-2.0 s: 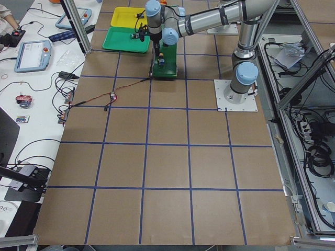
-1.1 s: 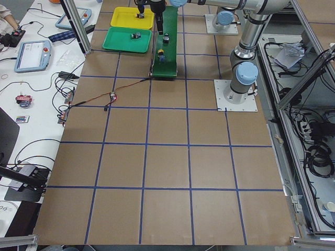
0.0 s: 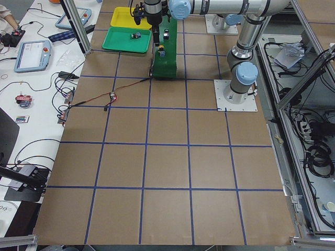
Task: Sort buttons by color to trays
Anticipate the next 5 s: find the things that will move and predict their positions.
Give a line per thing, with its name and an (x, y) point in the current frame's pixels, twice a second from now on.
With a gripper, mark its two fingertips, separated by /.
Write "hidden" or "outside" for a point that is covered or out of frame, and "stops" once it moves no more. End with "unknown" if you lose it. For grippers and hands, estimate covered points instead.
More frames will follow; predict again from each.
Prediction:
yellow push button: (162, 51) (162, 49) (162, 47) (162, 46) (162, 44) (162, 42) (162, 40) (163, 38) (163, 36) (163, 34) (163, 32)
green push button: (166, 34) (166, 33) (165, 31) (165, 30) hidden (139, 27) (137, 31) (135, 37) (134, 41) stops
robot's right gripper: (158, 26)/(168, 22) (157, 31)/(168, 27) (160, 34)/(169, 30) (161, 33)/(166, 31) (154, 26)/(158, 23) (140, 27)/(143, 24) (135, 35)/(137, 31) (135, 39)/(136, 35) (133, 38)/(136, 31) (142, 26)/(148, 19) (155, 26)/(164, 20)

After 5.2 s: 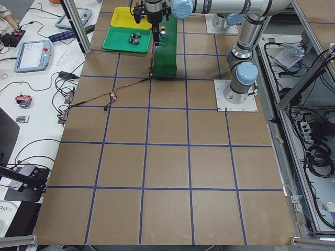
yellow push button: (163, 32) (163, 31) (163, 29) (163, 29) hidden hidden hidden (140, 21) stops
robot's right gripper: (157, 27)/(167, 22) (157, 32)/(166, 27) (159, 33)/(164, 29) (158, 29)/(161, 26) (150, 16)/(153, 13) (147, 16)/(148, 13) (142, 19)/(142, 17) (141, 19)/(140, 12) (149, 5)/outside outside outside

